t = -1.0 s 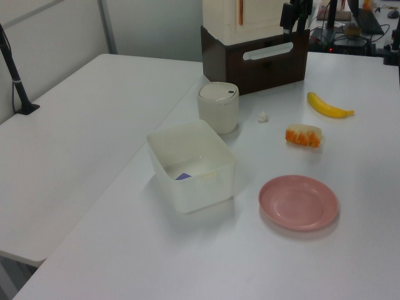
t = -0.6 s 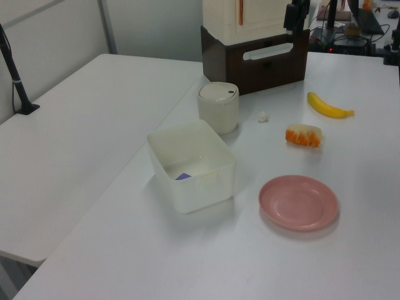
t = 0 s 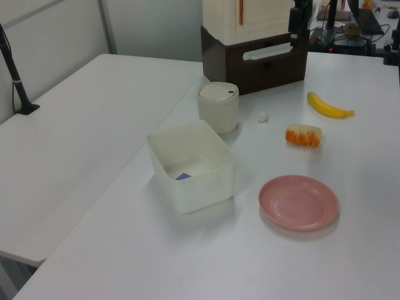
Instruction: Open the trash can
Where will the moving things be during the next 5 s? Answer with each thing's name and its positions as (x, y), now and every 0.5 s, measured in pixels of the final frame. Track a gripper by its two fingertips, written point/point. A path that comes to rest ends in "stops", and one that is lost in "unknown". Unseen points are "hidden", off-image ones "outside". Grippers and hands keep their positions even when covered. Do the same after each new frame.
gripper: (302, 36)/(294, 47) (304, 34)/(296, 44) (303, 34)/(295, 45) (303, 35)/(295, 45) (303, 35)/(295, 46) (303, 35)/(295, 46) (268, 52)/(266, 55) (242, 69)/(242, 69) (241, 73)/(241, 73) (238, 87)/(238, 87) (234, 81)/(233, 82)

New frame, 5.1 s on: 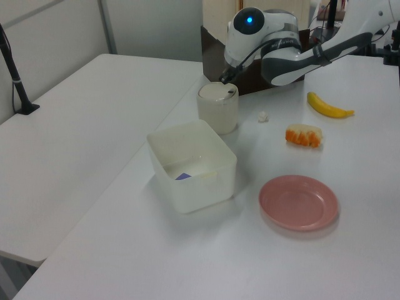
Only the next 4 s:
gripper: (232, 79)/(232, 79) (231, 83)/(231, 83) (230, 90)/(230, 90) (227, 74)/(227, 74) (247, 36)/(247, 36) (285, 53)/(285, 54) (286, 51)/(284, 52) (293, 41)/(283, 49) (300, 38)/(288, 47)

